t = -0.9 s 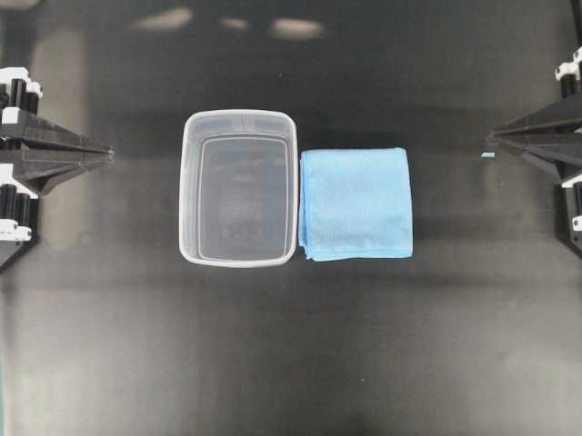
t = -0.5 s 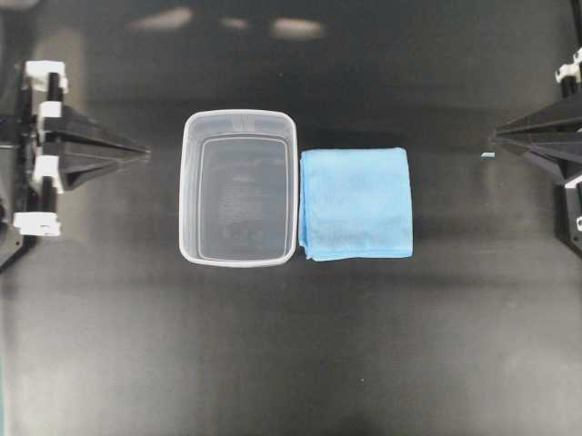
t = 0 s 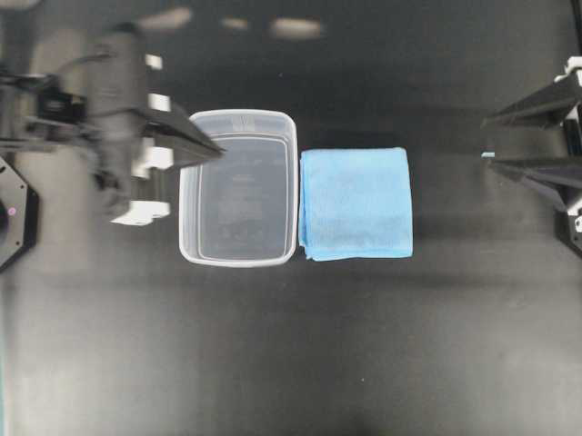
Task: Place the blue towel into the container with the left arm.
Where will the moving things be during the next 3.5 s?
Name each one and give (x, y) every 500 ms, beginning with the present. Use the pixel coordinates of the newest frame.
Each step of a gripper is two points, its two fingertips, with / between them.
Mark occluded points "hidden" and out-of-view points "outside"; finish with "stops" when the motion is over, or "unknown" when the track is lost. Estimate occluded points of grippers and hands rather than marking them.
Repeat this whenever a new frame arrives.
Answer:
blue towel: (356, 204) (356, 204) (356, 204) (356, 204) (341, 201) (304, 193) (267, 186) (244, 181)
left gripper: (225, 150)/(222, 155) (314, 136)/(307, 158) (351, 143)/(342, 181) (349, 163)/(343, 203) (331, 172)/(327, 199) (292, 169)/(289, 189) (253, 166)/(251, 179) (229, 164)/(227, 173)
right gripper: (482, 122)/(487, 163) (499, 106)/(505, 161) (514, 99)/(521, 159) (523, 98)/(530, 157) (526, 97)/(534, 155) (533, 94)/(542, 153) (540, 91)/(550, 151) (544, 89)/(555, 150)

